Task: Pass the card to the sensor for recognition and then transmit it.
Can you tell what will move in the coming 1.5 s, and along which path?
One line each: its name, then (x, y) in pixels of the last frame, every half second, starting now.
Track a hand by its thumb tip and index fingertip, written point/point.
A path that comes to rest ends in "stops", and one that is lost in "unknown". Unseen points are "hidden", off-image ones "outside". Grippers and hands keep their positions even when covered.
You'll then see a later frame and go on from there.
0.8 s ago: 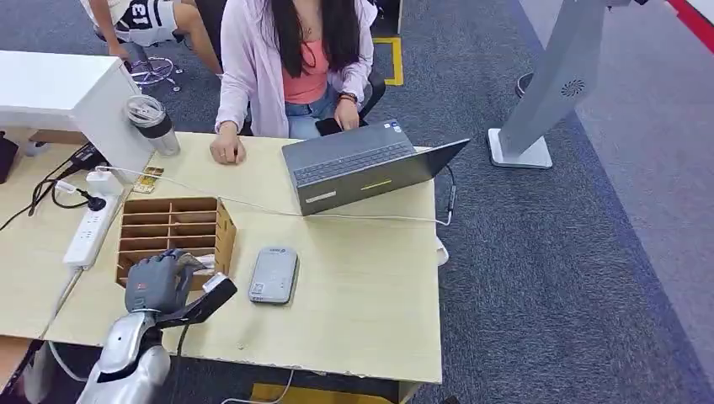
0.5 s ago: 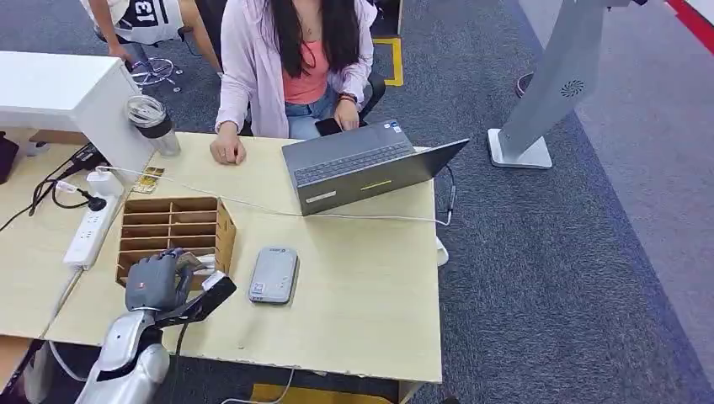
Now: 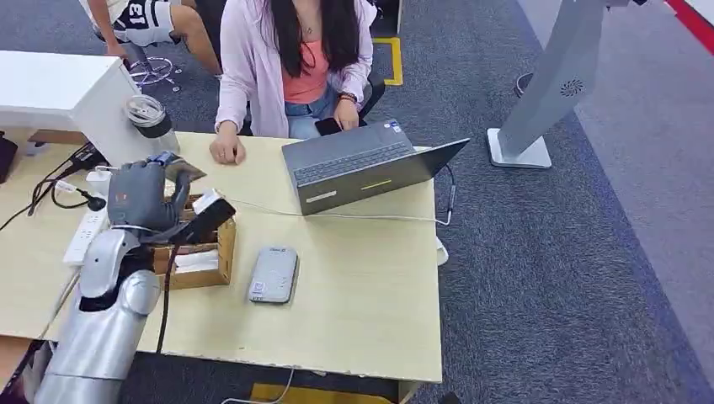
small card: (184, 171) (182, 134) (190, 81) (228, 115)
robot hand: (183, 175)/(176, 162) (180, 140)/(172, 125) (187, 88)/(176, 73) (207, 119)/(175, 54)
human hand on the left: (239, 161)/(231, 162) (191, 125)/(221, 161) (190, 69)/(200, 89) (222, 106)/(218, 116)

